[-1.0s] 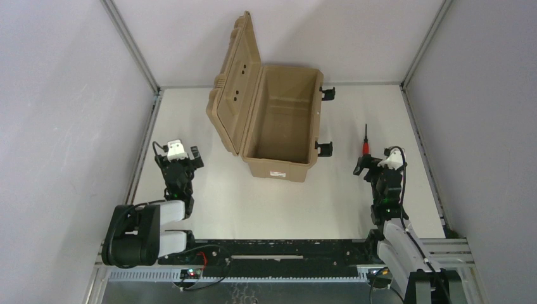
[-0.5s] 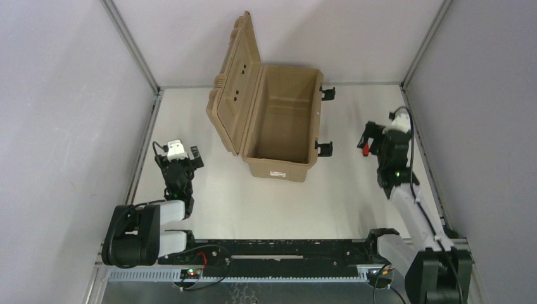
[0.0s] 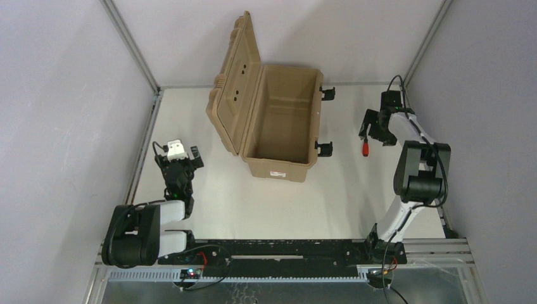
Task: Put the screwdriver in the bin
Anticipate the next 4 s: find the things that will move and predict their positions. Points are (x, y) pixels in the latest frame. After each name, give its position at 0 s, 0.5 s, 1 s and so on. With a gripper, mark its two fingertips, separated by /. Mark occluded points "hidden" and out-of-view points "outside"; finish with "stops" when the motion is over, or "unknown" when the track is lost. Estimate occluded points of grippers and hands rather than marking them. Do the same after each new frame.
red-handled screwdriver: (366, 141) (367, 141) (372, 132) (362, 96) (301, 87) (282, 110) (285, 128) stops
right gripper: (361, 136)/(375, 139) (363, 144)/(370, 146) (368, 136)/(375, 138) (357, 104)/(364, 105) (299, 97)/(306, 97) (279, 115)/(287, 115) (278, 129)/(293, 127) (314, 93)/(328, 94) (323, 83)/(337, 85)

